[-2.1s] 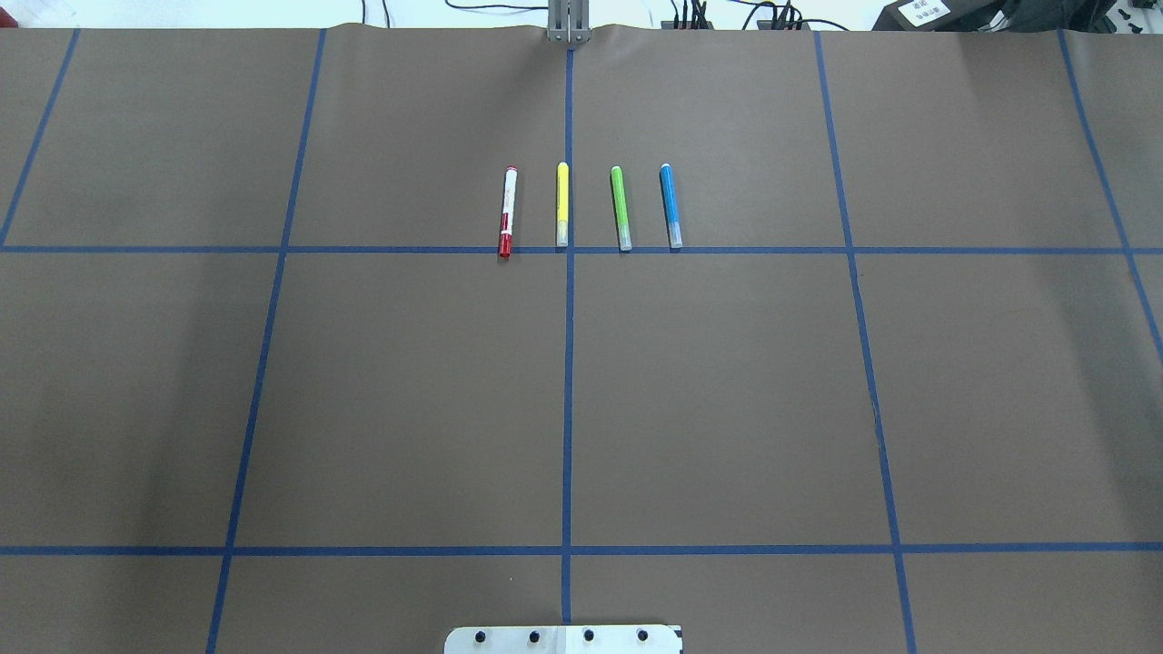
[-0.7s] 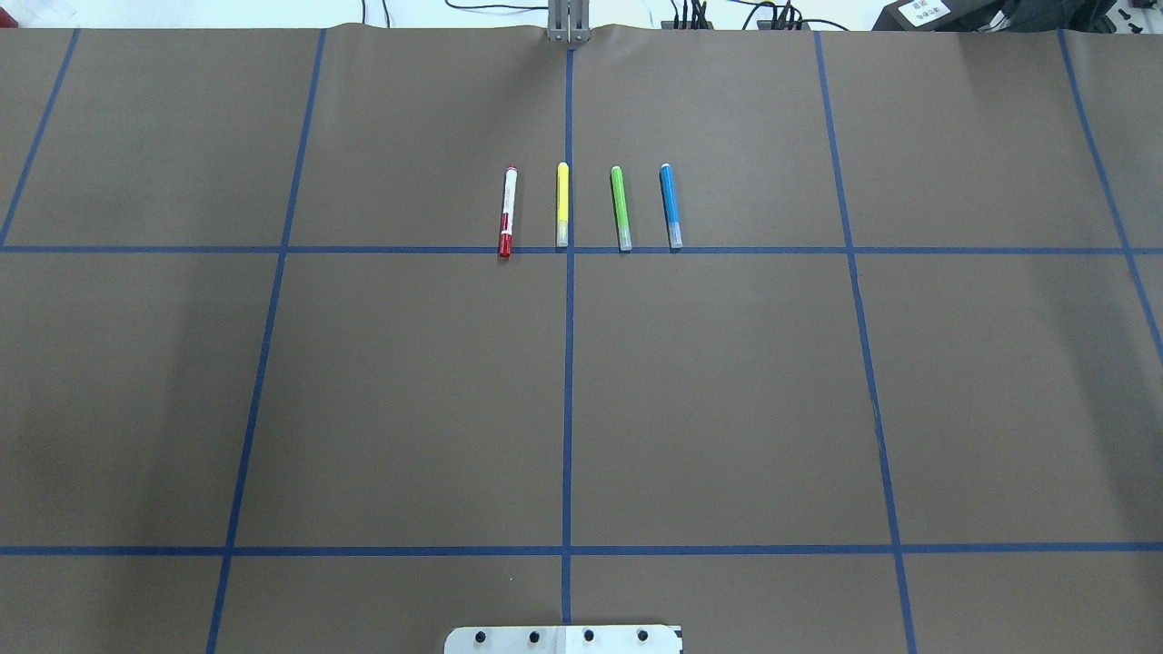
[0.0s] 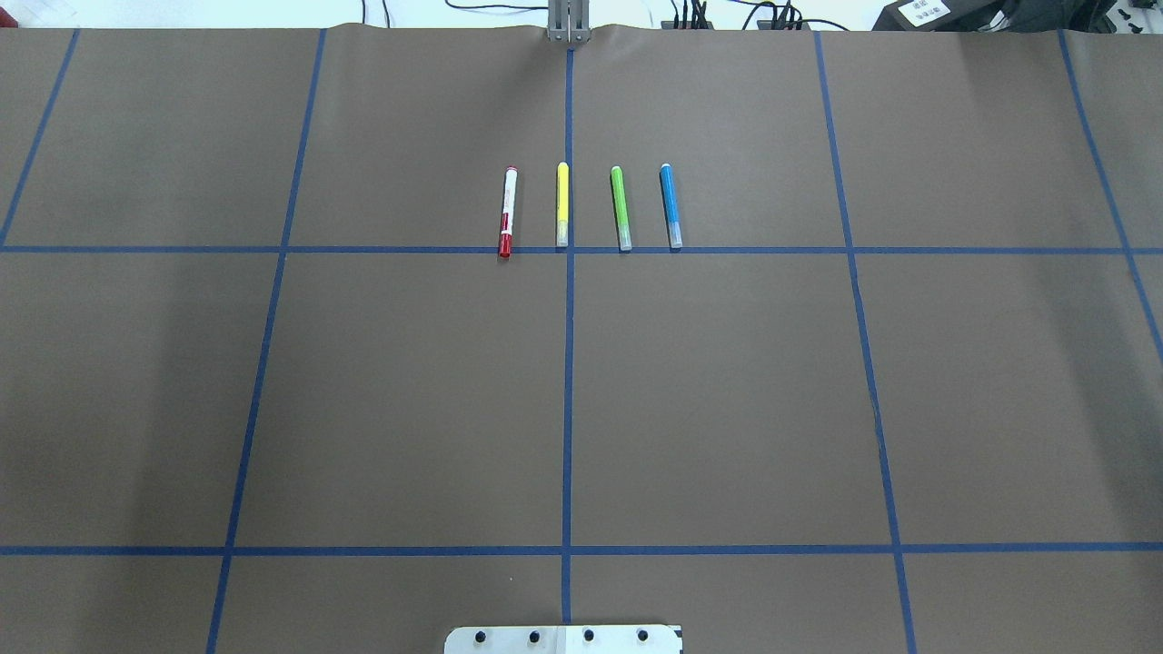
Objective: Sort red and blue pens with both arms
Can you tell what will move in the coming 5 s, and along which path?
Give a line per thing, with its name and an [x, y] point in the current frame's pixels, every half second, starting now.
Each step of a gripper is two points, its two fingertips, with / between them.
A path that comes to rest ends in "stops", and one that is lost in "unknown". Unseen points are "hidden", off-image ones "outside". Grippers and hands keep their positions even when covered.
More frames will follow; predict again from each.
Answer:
robot's left gripper: outside outside outside outside/[38, 125] [206, 110]/[273, 121] [376, 172]/[442, 172] [460, 214]/[523, 216] [480, 231]/[536, 233] [485, 233]/[530, 234] [491, 235]/[522, 236] [493, 237]/[520, 238]
robot's right gripper: outside outside outside [1146, 181]/outside [1035, 153]/[1099, 155] [917, 140]/[981, 142] [852, 148]/[916, 151] [823, 155]/[887, 160] stops

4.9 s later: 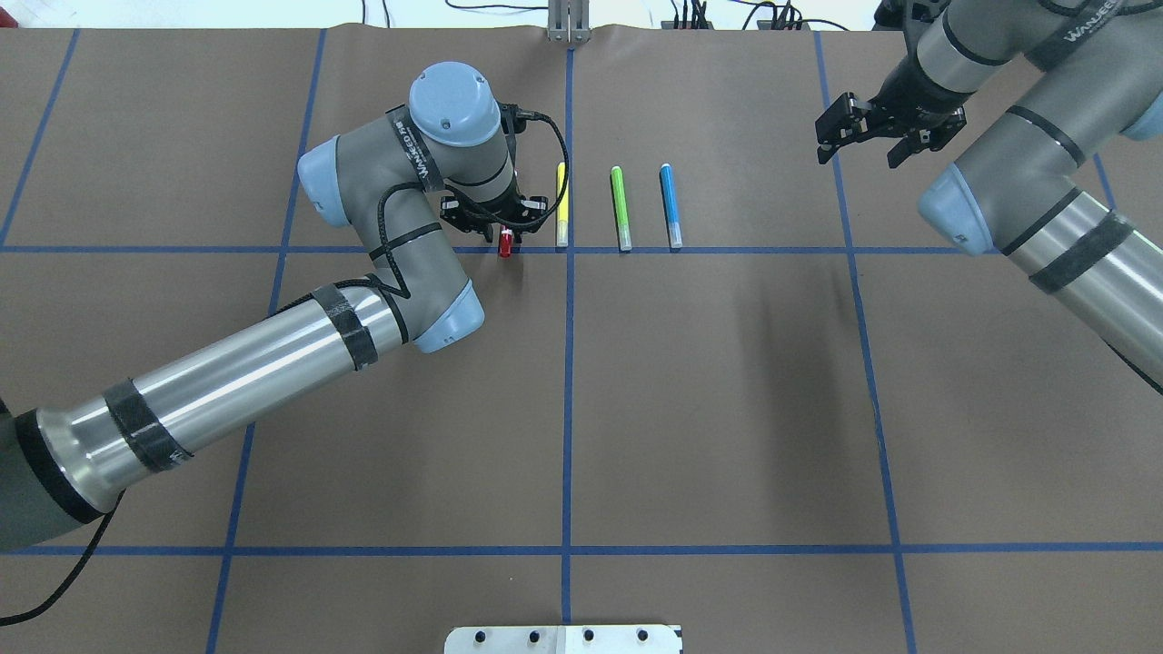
white marker with red cap: [507, 213] [507, 213] [495, 186] [440, 116] [355, 76] [336, 66] stops
robot's left gripper: [493, 237]/[520, 237] [496, 237]/[518, 238] [494, 221]/[505, 221] [434, 146]/[445, 145] [343, 104]/[354, 103] [328, 97]/[340, 96] stops
robot's right gripper: [821, 159]/[885, 163] [822, 160]/[886, 164] [820, 158]/[883, 162] [765, 148]/[830, 156] [667, 173]/[732, 174] [658, 202]/[719, 200] [668, 217]/[716, 214] [665, 226]/[707, 222] [660, 229]/[698, 224] [664, 231]/[692, 226] [669, 231]/[687, 229]

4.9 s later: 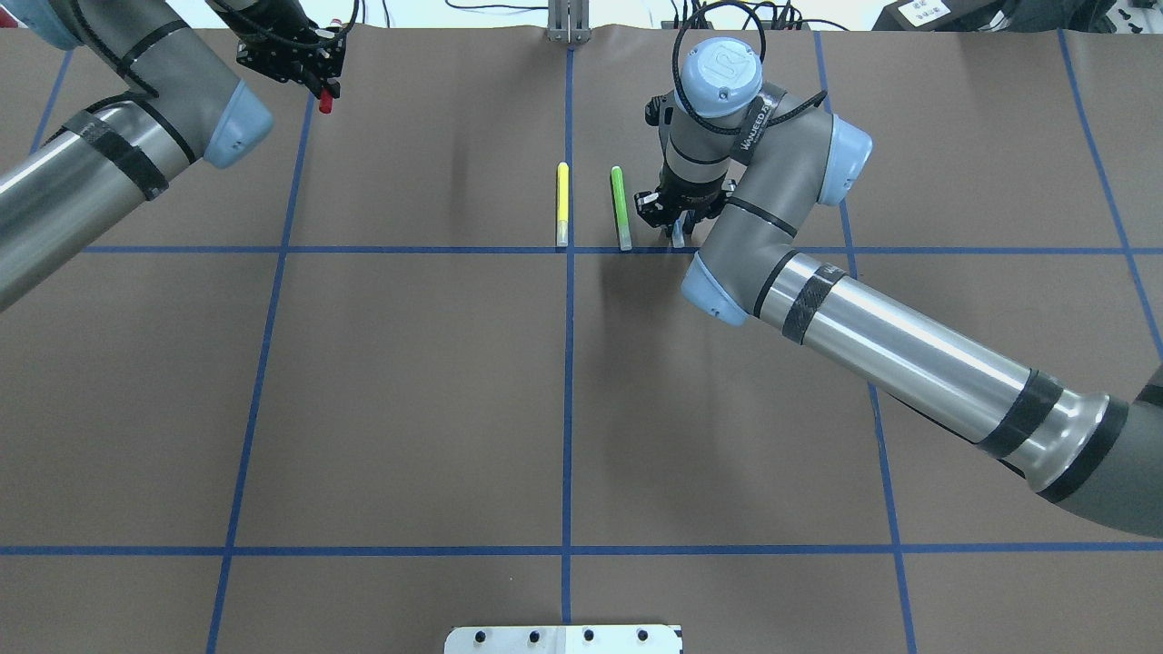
white marker with red cap: [334, 65] [334, 65] [331, 62] [263, 43] [129, 18] hidden hidden hidden hidden hidden hidden
blue pen: [672, 205] [674, 202] [674, 164] hidden [909, 109] [993, 104] hidden hidden hidden hidden hidden
robot's left gripper: [328, 96]/[339, 95] [327, 96]/[338, 95] [326, 95]/[337, 94] [272, 76]/[284, 75] [120, 36]/[132, 37] outside/[2, 26] outside outside outside outside outside
robot's right gripper: [669, 231]/[687, 228] [673, 230]/[684, 228] [668, 193]/[679, 191] [729, 152]/[742, 150] [841, 139]/[854, 135] [1000, 135]/[1013, 128] outside outside outside outside outside

